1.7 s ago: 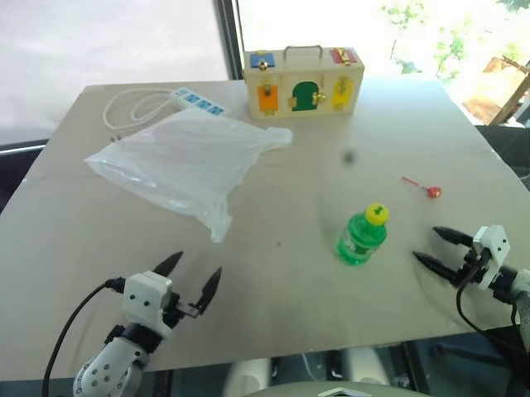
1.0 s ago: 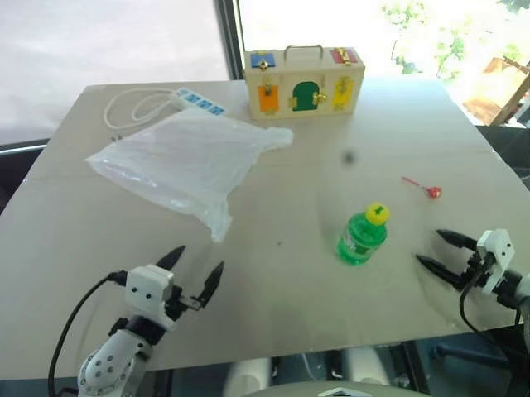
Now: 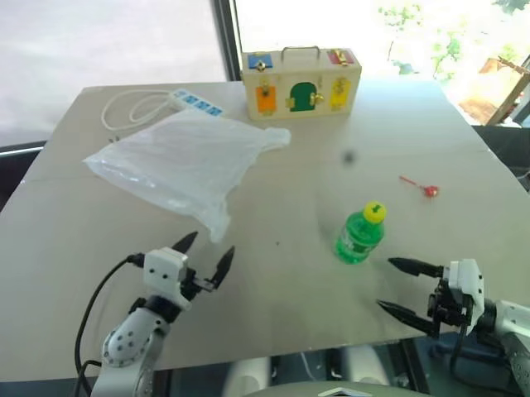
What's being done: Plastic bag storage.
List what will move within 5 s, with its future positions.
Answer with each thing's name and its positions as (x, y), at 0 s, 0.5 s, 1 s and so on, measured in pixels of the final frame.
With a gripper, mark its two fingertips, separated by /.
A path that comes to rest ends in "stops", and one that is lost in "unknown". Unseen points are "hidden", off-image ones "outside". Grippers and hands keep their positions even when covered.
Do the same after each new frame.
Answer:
white plastic bag: (189, 163) (189, 163) (189, 163) (190, 165) (197, 170) (207, 176) (218, 182) (228, 185) (231, 189) (217, 198) (213, 194)
green bottle with yellow cap: (362, 236) (362, 236) (362, 236) (362, 236) (361, 235) (345, 220) (319, 196) (293, 185) (266, 191) (247, 191) (248, 194)
left gripper: (198, 231)/(234, 246) (202, 224)/(232, 230) (206, 217)/(229, 215) (220, 216)/(225, 215) (235, 220)/(238, 220) (256, 220)/(259, 220) (278, 216)/(281, 217) (299, 214)/(302, 216) (311, 221)/(314, 224) (293, 231)/(296, 234) (258, 219)/(262, 221)
right gripper: (376, 300)/(388, 259) (358, 307)/(371, 258) (340, 313)/(354, 257) (352, 301)/(372, 257) (349, 263)/(378, 236) (326, 223)/(353, 207) (302, 189)/(320, 182) (280, 175)/(291, 171) (255, 188)/(267, 179) (269, 189)/(285, 177) (321, 170)/(339, 161)

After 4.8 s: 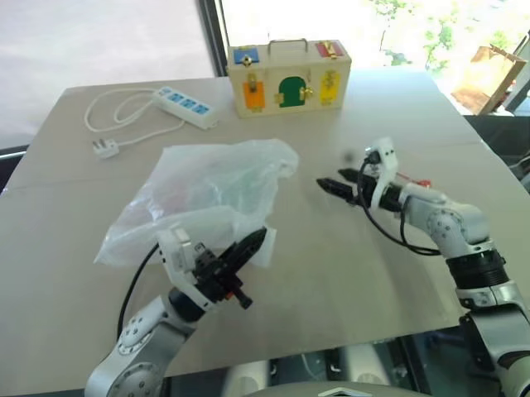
white plastic bag: (205, 200) (225, 185) (245, 169) (263, 156) (270, 168) (272, 169) (268, 170) (263, 172) (263, 174) (245, 179) (243, 173)
green bottle with yellow cap: (242, 190) (257, 200) (273, 210) (301, 225) (381, 255) (441, 280) (433, 272) (380, 232) (310, 208) (290, 178) (282, 171)
left gripper: (264, 227)/(267, 230) (249, 206)/(253, 207) (234, 184)/(238, 185) (222, 164)/(225, 165) (217, 178)/(220, 179) (216, 179)/(219, 180) (224, 181)/(227, 183) (226, 188)/(229, 190) (247, 200)/(250, 203) (263, 217)/(266, 220) (236, 184)/(239, 187)
right gripper: (316, 180)/(337, 170) (327, 155)/(342, 147) (338, 129)/(347, 124) (354, 104)/(359, 100) (370, 175)/(390, 159) (431, 279)/(447, 277) (411, 275)/(433, 270) (364, 241)/(385, 224) (300, 216)/(311, 199) (295, 170)/(307, 158) (286, 180)/(305, 168)

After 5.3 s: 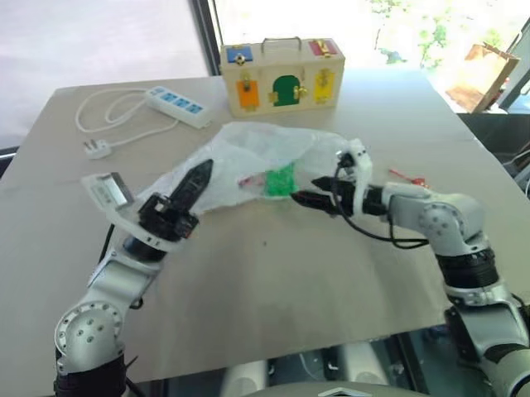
white plastic bag: (243, 168) (248, 166) (253, 165) (251, 165) (252, 163) (251, 164) (250, 157) (253, 139) (255, 120) (252, 91) (268, 106)
green bottle with yellow cap: (279, 170) (280, 168) (282, 167) (280, 167) (283, 166) (280, 167) (276, 166) (271, 162) (267, 158) (265, 163) (265, 171)
red lollipop: (412, 181) (414, 182) (417, 182) (364, 185) (272, 162) (249, 160) (251, 159) (265, 155) (279, 150) (274, 172) (273, 179)
left gripper: (210, 159)/(214, 160) (202, 158)/(206, 160) (194, 157)/(198, 160) (194, 159)/(198, 160) (204, 157)/(207, 159) (205, 158)/(208, 159) (198, 143)/(202, 145) (183, 107)/(189, 109) (168, 71)/(175, 73) (95, 10)/(105, 12) (139, 125)/(143, 129)
right gripper: (290, 194)/(311, 181) (350, 189)/(369, 177) (410, 184)/(427, 174) (362, 190)/(367, 182) (272, 159)/(278, 154) (304, 184)/(317, 164) (350, 161)/(367, 140) (362, 102)/(374, 89) (375, 44)/(382, 37) (385, 6)/(393, 3) (394, 95)/(400, 90)

